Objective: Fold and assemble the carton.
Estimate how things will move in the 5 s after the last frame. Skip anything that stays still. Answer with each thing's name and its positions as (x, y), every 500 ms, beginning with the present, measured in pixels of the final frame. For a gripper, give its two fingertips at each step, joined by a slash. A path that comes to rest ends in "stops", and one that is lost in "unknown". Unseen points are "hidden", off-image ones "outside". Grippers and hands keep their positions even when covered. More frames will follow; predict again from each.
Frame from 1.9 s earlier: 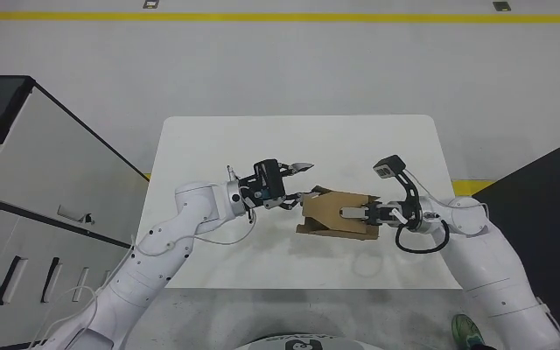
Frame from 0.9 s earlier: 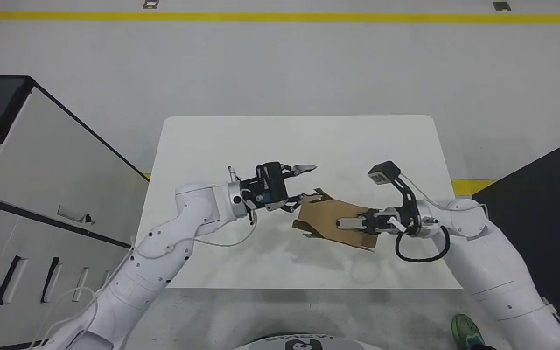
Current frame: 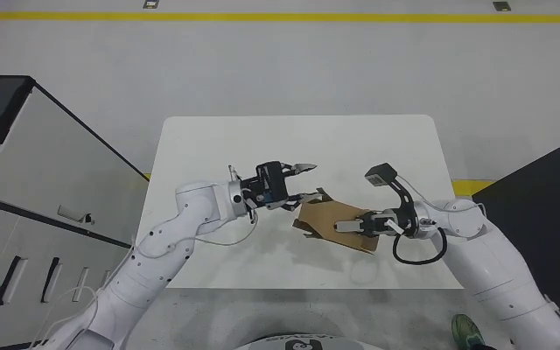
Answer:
brown cardboard carton: (337, 223) (336, 224) (338, 223) (342, 221) (348, 215) (353, 208) (352, 203) (349, 198) (347, 194) (347, 191) (347, 188)
robot's left gripper: (316, 163)/(324, 200) (322, 165)/(329, 201) (309, 147)/(321, 191) (283, 133)/(304, 195) (277, 135)/(297, 197) (271, 134)/(291, 193) (278, 160)/(280, 164) (280, 172)/(280, 172) (280, 169)/(281, 169) (282, 175)/(283, 176) (295, 183)/(295, 184)
robot's right gripper: (333, 228)/(333, 228) (333, 231)/(333, 231) (336, 227)/(336, 227) (341, 222)/(341, 222) (351, 212)/(351, 212) (353, 208)/(353, 208) (353, 208)/(353, 208) (351, 200)/(351, 200) (349, 195)/(349, 195) (347, 193)/(347, 193) (350, 189)/(349, 189)

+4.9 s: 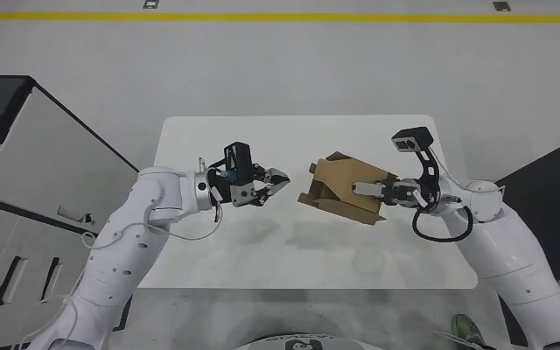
brown cardboard carton: (347, 188) (345, 190) (344, 191) (346, 193) (345, 194) (345, 195) (345, 197) stops
robot's left gripper: (292, 183)/(292, 183) (306, 187)/(306, 188) (313, 190)/(313, 191) (319, 195)/(319, 196) (322, 197)/(322, 198) (322, 193)/(322, 193) (324, 197)/(324, 198) (324, 196)/(325, 197) (326, 198)/(326, 199) (328, 201)/(328, 202) (321, 196)/(322, 197)
robot's right gripper: (350, 189)/(350, 189) (347, 190)/(347, 190) (345, 191)/(345, 191) (343, 194)/(343, 194) (342, 197)/(342, 197) (341, 197)/(341, 197) (341, 198)/(341, 198) (339, 201)/(339, 200) (337, 204)/(336, 204) (335, 206)/(334, 206) (339, 204)/(339, 204)

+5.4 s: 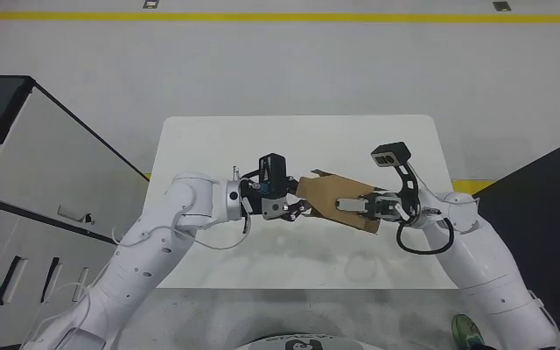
brown cardboard carton: (339, 200) (339, 199) (349, 192) (357, 187) (370, 181) (378, 179) (367, 175) (347, 166) (348, 171) (346, 169) (342, 170)
robot's left gripper: (327, 200)/(327, 201) (326, 196)/(326, 196) (309, 174)/(309, 174) (296, 154)/(305, 192) (268, 131)/(282, 204) (268, 132)/(282, 205) (268, 132)/(282, 205) (268, 132)/(282, 205) (266, 126)/(281, 201) (274, 135)/(285, 186) (301, 175)/(301, 176)
robot's right gripper: (333, 205)/(333, 205) (336, 204)/(335, 203) (347, 197)/(347, 197) (353, 193)/(352, 193) (390, 177)/(390, 177) (388, 176)/(388, 176) (374, 178)/(373, 178) (355, 162)/(354, 162) (353, 166)/(352, 166) (352, 164)/(351, 164) (344, 163)/(344, 163)

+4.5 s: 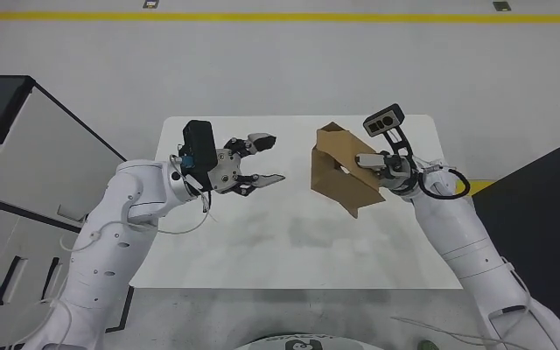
brown cardboard carton: (346, 169) (342, 170) (335, 172) (334, 176) (332, 178) (328, 187) (326, 192) (326, 192) (340, 179) (343, 177) (346, 178)
robot's left gripper: (274, 135)/(285, 186) (301, 175)/(301, 176) (310, 178)/(310, 178) (314, 176)/(314, 177) (307, 169)/(307, 170) (304, 164)/(304, 165) (316, 172)/(316, 173) (322, 173)/(323, 174) (304, 156)/(304, 157) (327, 181)/(327, 181) (338, 185)/(338, 186)
robot's right gripper: (352, 164)/(351, 164) (344, 163)/(344, 163) (335, 162)/(334, 162) (337, 170)/(336, 170) (337, 171)/(336, 171) (335, 183)/(334, 183) (318, 190)/(318, 190) (316, 189)/(316, 189) (342, 171)/(341, 171) (341, 168)/(340, 169) (344, 173)/(343, 173)

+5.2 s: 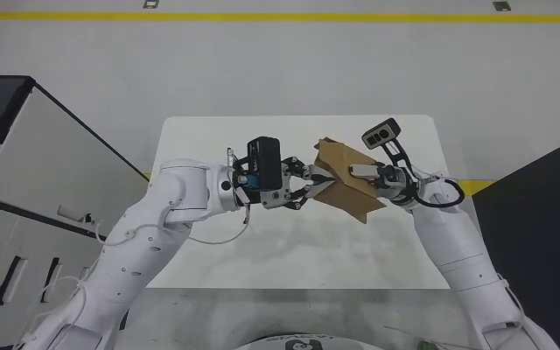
brown cardboard carton: (347, 179) (349, 181) (347, 180) (351, 180) (354, 181) (354, 184) (352, 190) (351, 192) (349, 193) (346, 194) (344, 194)
robot's left gripper: (338, 183)/(338, 184) (343, 189)/(343, 190) (339, 186)/(339, 187) (340, 185)/(340, 186) (317, 163)/(318, 163) (314, 152)/(314, 153) (330, 166)/(330, 167) (338, 176)/(338, 176) (335, 172)/(336, 173) stops
robot's right gripper: (345, 174)/(345, 174) (346, 176)/(345, 176) (346, 177)/(346, 177) (344, 177)/(344, 177) (356, 176)/(355, 177) (353, 182)/(352, 182) (352, 190)/(352, 190) (349, 191)/(349, 191) (349, 190)/(348, 191) (343, 192)/(343, 193) (341, 192)/(340, 192)

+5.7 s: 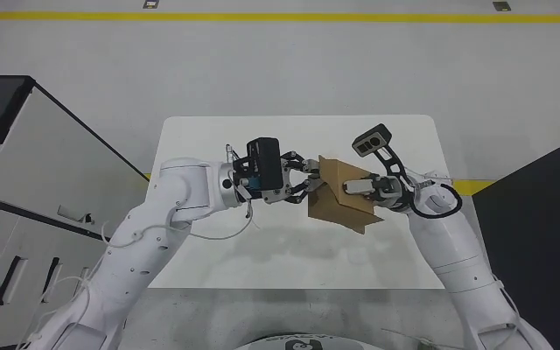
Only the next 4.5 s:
brown cardboard carton: (341, 194) (342, 194) (347, 195) (355, 192) (353, 189) (349, 187) (345, 186) (344, 190) (355, 187) (361, 185)
robot's left gripper: (337, 175)/(337, 176) (341, 180)/(341, 181) (339, 174)/(339, 175) (306, 132)/(316, 205) (297, 136)/(300, 213) (305, 138)/(309, 217) (316, 148)/(318, 225) (324, 151)/(325, 227) (318, 144)/(323, 218) (299, 117)/(311, 195)
robot's right gripper: (340, 191)/(339, 192) (342, 192)/(341, 193) (345, 192)/(345, 192) (355, 187)/(354, 187) (349, 191)/(348, 191) (342, 190)/(341, 190) (341, 187)/(341, 187) (336, 194)/(335, 194) (340, 190)/(340, 190) (358, 182)/(358, 182)

